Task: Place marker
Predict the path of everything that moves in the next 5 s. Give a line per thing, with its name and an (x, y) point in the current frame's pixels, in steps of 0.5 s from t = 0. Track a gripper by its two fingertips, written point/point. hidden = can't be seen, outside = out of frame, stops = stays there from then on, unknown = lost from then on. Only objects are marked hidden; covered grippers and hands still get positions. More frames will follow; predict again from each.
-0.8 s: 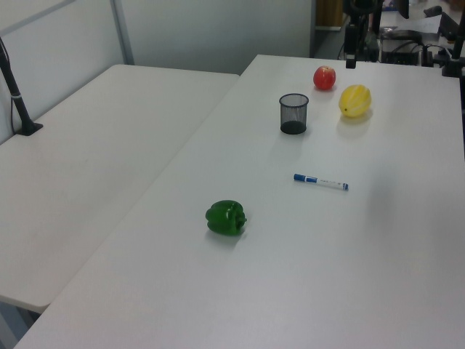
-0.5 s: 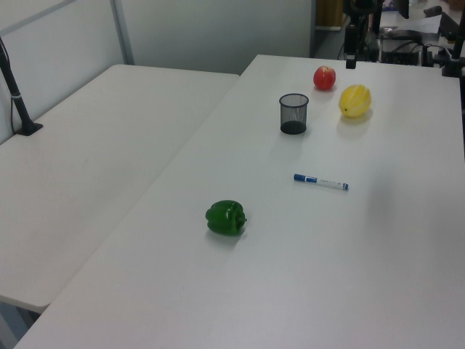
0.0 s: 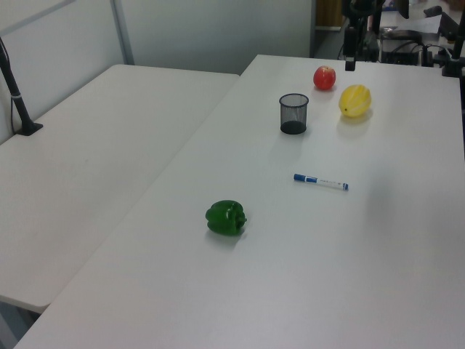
blue and white marker: (321, 182) (321, 182) (321, 182) (321, 182) (321, 182) (321, 182) (322, 180) (322, 179) (321, 172) (322, 138) (324, 103)
gripper: (357, 56)/(349, 70) (344, 74)/(337, 90) (333, 108)/(327, 124) (324, 138)/(316, 156) (317, 158)/(309, 176) (315, 169)/(309, 181) (312, 173)/(309, 181) (311, 176)/(310, 179) (310, 173)/(308, 176) (310, 132)/(308, 135) (313, 101)/(311, 104)

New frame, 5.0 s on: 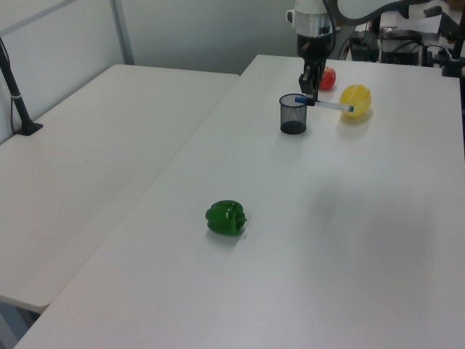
blue and white marker: (324, 104) (329, 81) (315, 62) (293, 63) (284, 78) (284, 94) (289, 103) (292, 107) stops
gripper: (312, 101)/(310, 104) (327, 79)/(325, 82) (305, 55)/(303, 57) (283, 52)/(281, 55) (276, 74)/(274, 77) (275, 82)/(273, 85) (278, 81)/(272, 88) (281, 77)/(268, 90) (272, 77)/(261, 92) (303, 71)/(296, 86) (352, 53)/(348, 69)

